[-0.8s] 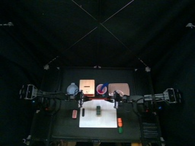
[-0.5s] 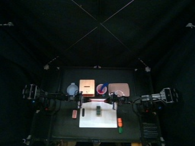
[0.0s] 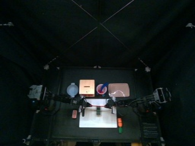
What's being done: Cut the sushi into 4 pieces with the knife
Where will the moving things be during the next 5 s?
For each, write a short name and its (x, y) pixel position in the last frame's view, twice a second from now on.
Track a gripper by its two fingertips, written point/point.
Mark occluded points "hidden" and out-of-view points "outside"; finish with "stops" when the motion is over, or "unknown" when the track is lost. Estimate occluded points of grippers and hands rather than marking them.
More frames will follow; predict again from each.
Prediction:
red knife: (98, 106) (99, 107) (99, 107) (99, 107) (99, 106) (99, 105) (99, 107) (99, 108) stops
sushi piece: (98, 108) (98, 107) (98, 107) (99, 106) (99, 105) (99, 103) stops
robot's left gripper: (91, 106)/(91, 106) (92, 108)/(92, 108) (93, 108)/(92, 108) (93, 108)/(93, 108) (93, 107)/(93, 108) (93, 105)/(93, 106) (92, 108)/(92, 108) (92, 109)/(92, 110) stops

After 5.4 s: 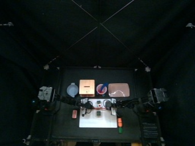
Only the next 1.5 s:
red knife: (99, 108) (100, 110) (100, 112) (99, 113)
robot's left gripper: (93, 108)/(93, 109) (92, 110)/(92, 111) (93, 113)/(92, 114) (92, 114)/(92, 115)

